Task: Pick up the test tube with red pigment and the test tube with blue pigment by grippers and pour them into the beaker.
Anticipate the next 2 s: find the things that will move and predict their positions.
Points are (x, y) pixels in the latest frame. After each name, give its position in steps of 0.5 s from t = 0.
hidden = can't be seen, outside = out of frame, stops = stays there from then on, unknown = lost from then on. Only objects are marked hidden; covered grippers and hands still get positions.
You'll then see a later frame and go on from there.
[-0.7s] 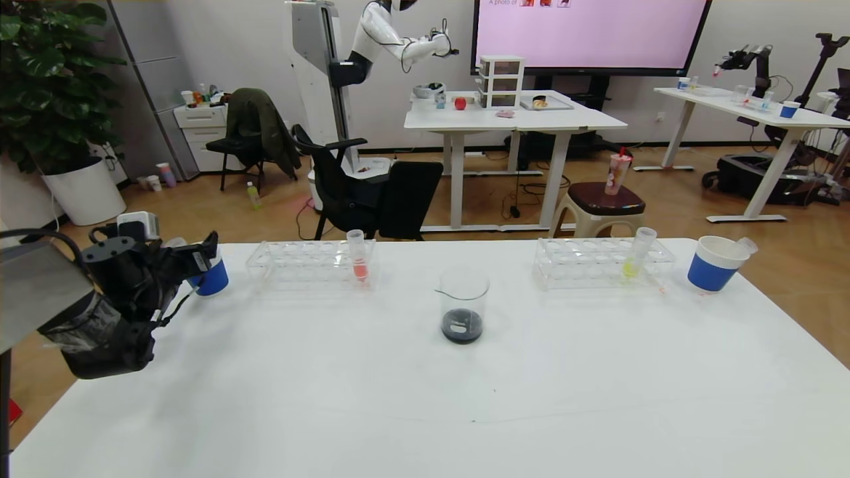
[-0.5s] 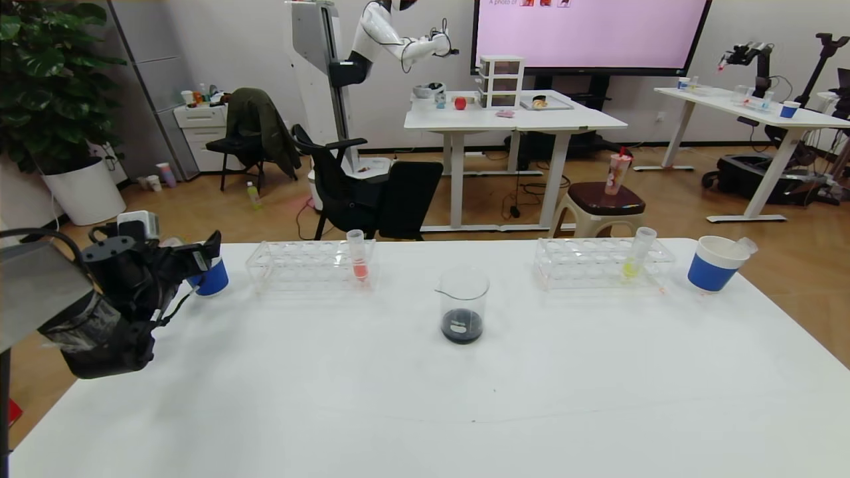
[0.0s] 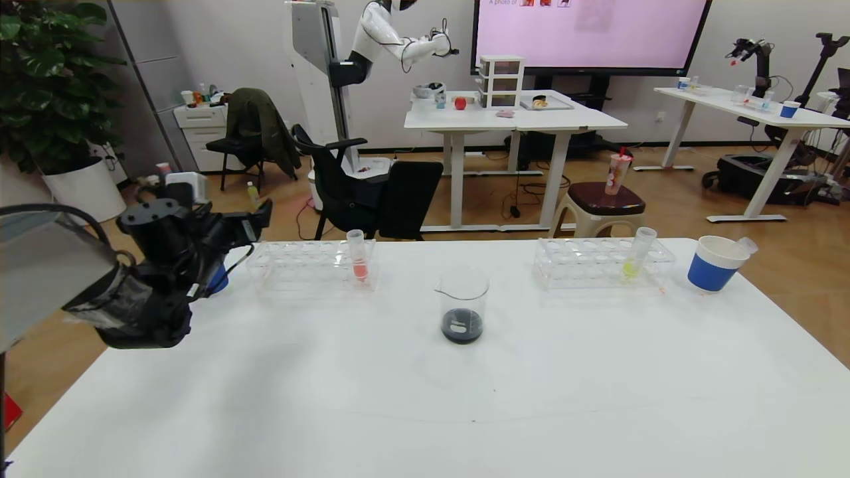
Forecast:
robot's left gripper: (232, 207) (253, 163) (102, 89) outside outside

